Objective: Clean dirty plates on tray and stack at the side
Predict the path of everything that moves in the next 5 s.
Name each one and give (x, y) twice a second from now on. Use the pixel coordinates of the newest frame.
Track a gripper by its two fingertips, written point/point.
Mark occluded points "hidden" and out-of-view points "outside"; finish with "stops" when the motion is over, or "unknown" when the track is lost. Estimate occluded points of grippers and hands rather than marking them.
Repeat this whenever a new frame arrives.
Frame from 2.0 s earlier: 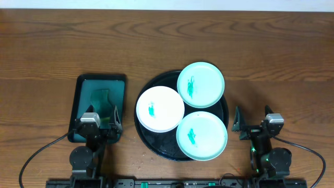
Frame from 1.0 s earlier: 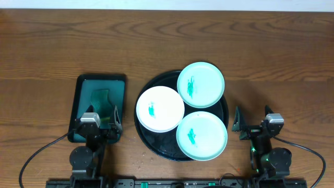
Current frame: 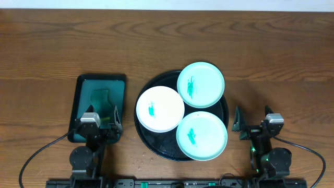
robot's left gripper: (93, 107)/(115, 107) (93, 107)/(115, 107) (97, 106)/(119, 107) (102, 100)/(123, 101) (96, 93)/(118, 88) (97, 98)/(119, 93) stops
robot's right gripper: (238, 107)/(265, 106) (238, 107)/(265, 106) (238, 107)/(265, 106) (238, 107)/(265, 106) (238, 107)/(265, 106) (237, 105)/(265, 103) (229, 100)/(256, 89) (196, 88)/(219, 81) (168, 102)/(188, 94) (174, 108)/(194, 106) (173, 108)/(189, 107)

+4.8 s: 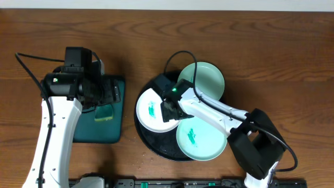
mint green plate: (201, 85) (203, 89) (205, 92) stops
robot's left gripper: (97, 100)/(119, 94) (97, 100)/(119, 94) (97, 100)/(119, 94) (97, 99)/(119, 94) (97, 99)/(119, 94) (97, 99)/(119, 94) (97, 99)/(119, 94) (97, 100)/(119, 94) (88, 101)/(104, 96) (93, 105)/(105, 101) (92, 104)/(103, 99)
robot's right gripper: (169, 115)/(185, 113) (175, 102)/(188, 102) (175, 105)/(187, 104) (186, 102)/(198, 101) (172, 119)/(184, 120) (174, 111)/(186, 113) (174, 112)/(184, 113) (180, 111)/(180, 111) stops

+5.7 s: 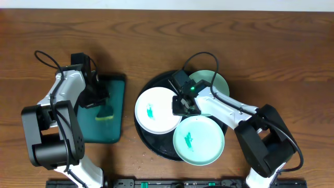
green sponge: (103, 106) (105, 104) (101, 104) (100, 103) (125, 103) (142, 105) (152, 108) (165, 108) (171, 105) (154, 101) (151, 110)
mint green plate: (206, 93) (206, 93) (206, 93) (206, 93) (205, 92) (205, 92) (205, 92) (205, 92) (205, 93) (204, 92) (200, 88)
robot's left gripper: (102, 103)/(104, 102) (104, 102)/(105, 102) (95, 101)/(97, 100) (95, 100)/(96, 99) (122, 99)/(123, 99) (148, 102)/(149, 102) (147, 104)/(148, 104) (170, 108)/(171, 108) (168, 100)/(169, 100) (143, 98)/(145, 98) (144, 107)/(146, 107)

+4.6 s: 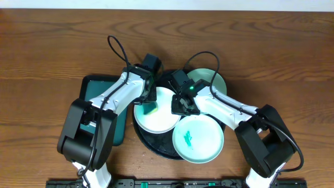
white plate: (158, 110) (158, 114) (159, 113) (159, 112) (159, 112) (151, 112) (160, 106) (183, 105) (165, 101) (165, 85) (168, 93)
green sponge: (149, 101) (151, 112) (170, 118) (162, 112) (135, 116) (108, 113) (103, 112) stops
robot's left gripper: (140, 100)/(141, 100) (150, 111)/(151, 111) (172, 116)/(173, 116) (159, 110)/(160, 110) (131, 112)/(132, 112) (98, 108)/(99, 108) stops
robot's right gripper: (181, 110)/(181, 110) (181, 111)/(181, 111) (182, 112)/(182, 112) (182, 112)/(182, 112) (181, 112)/(181, 112) (172, 114)/(172, 114) (181, 100)/(181, 100) (213, 114)/(213, 114) (188, 98)/(188, 98) (189, 80)/(189, 80) (201, 102)/(201, 102)

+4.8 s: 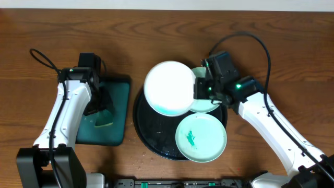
white plate: (171, 88) (163, 101) (152, 108) (165, 125) (175, 114) (174, 101) (168, 91) (162, 87) (136, 84) (119, 83) (104, 80)
green sponge: (104, 113) (104, 113) (104, 114) (104, 114) (104, 114) (104, 113) (103, 112) (96, 107) (86, 102) (67, 100) (56, 99)
robot's left gripper: (97, 109)/(99, 108) (97, 109)/(99, 108) (97, 109)/(99, 109) (97, 110)/(99, 110) (97, 110)/(99, 109) (97, 110)/(99, 109) (98, 106)/(99, 106) (91, 105)/(92, 104) (80, 95)/(81, 94) (48, 94)/(49, 93) (50, 93)/(51, 92)
robot's right gripper: (197, 90)/(197, 90) (186, 102)/(186, 102) (175, 107)/(175, 107) (188, 127)/(188, 127) (201, 118)/(201, 118) (199, 95)/(199, 95) (191, 82)/(191, 82) (186, 79)/(186, 79) (156, 69)/(156, 69) (138, 66)/(138, 66) (123, 66)/(123, 66)

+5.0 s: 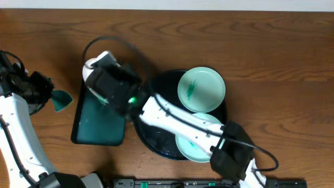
white plate: (104, 80) (106, 74) (110, 74) (115, 79) (152, 59) (235, 45) (245, 57) (278, 66) (281, 73) stops
green sponge: (56, 99) (56, 99) (56, 99) (61, 98) (86, 95) (109, 102) (110, 108) stops
robot's left gripper: (50, 93)/(51, 92) (50, 93)/(51, 92) (50, 93)/(51, 92) (51, 93)/(52, 92) (84, 86)/(86, 86) (105, 101)/(106, 101) (106, 105)/(107, 104) (106, 105)/(107, 104) (106, 105)/(107, 104) (102, 106)/(112, 103) (97, 104)/(111, 100)
robot's right gripper: (123, 66)/(123, 66) (117, 62)/(117, 62) (118, 60)/(118, 60) (130, 77)/(130, 77) (191, 38)/(191, 38) (270, 50)/(270, 50) (266, 62)/(266, 62) (307, 77)/(307, 77) (304, 85)/(305, 85) (299, 79)/(310, 88) (282, 54)/(298, 62)

